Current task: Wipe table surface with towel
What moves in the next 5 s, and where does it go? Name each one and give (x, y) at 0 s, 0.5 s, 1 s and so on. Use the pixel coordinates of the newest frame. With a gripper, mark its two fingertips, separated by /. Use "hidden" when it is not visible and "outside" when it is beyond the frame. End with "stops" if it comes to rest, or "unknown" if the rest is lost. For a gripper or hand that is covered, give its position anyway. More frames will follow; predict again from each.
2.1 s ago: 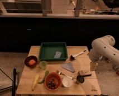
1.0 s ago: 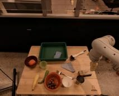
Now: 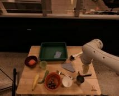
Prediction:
robot's right gripper: (84, 71)/(80, 58) (80, 72)/(76, 59) (77, 73)/(74, 60) (76, 73)/(72, 61) (75, 74)/(71, 62) (74, 74)/(71, 63) (74, 75)/(70, 63) (73, 75)/(70, 64) (72, 74)/(69, 63) (72, 73)/(68, 62) (72, 72)/(69, 63)

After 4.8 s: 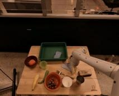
gray-blue towel: (68, 67) (68, 67) (67, 66) (67, 66) (68, 66) (69, 66) (69, 66) (66, 67) (64, 71) (68, 70) (68, 66)
robot's right gripper: (73, 72)/(69, 62) (71, 70)/(70, 66) (71, 68)/(71, 67) (72, 67)/(71, 67) (72, 67)/(72, 66) (74, 68)/(73, 67) (73, 68)/(73, 67) (71, 68)/(71, 67) (69, 71)/(69, 70) (73, 71)/(73, 70) (74, 66)/(73, 65)

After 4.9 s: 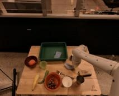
gray-blue towel: (69, 66) (65, 67) (65, 69) (68, 69) (68, 66) (64, 67) (64, 70) (67, 70) (68, 69) (67, 66) (65, 68)
robot's right gripper: (74, 67)/(74, 66) (69, 66)/(69, 65) (69, 70)/(69, 70) (73, 70)/(73, 70) (74, 65)/(73, 65) (68, 66)/(67, 65) (67, 70)/(67, 69) (73, 70)/(72, 70) (73, 70)/(73, 70) (72, 64)/(71, 64) (68, 65)/(68, 64)

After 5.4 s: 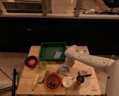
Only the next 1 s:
gray-blue towel: (64, 69) (66, 68) (69, 67)
robot's right gripper: (68, 68)/(68, 67) (74, 69)/(74, 69) (74, 67)/(74, 66)

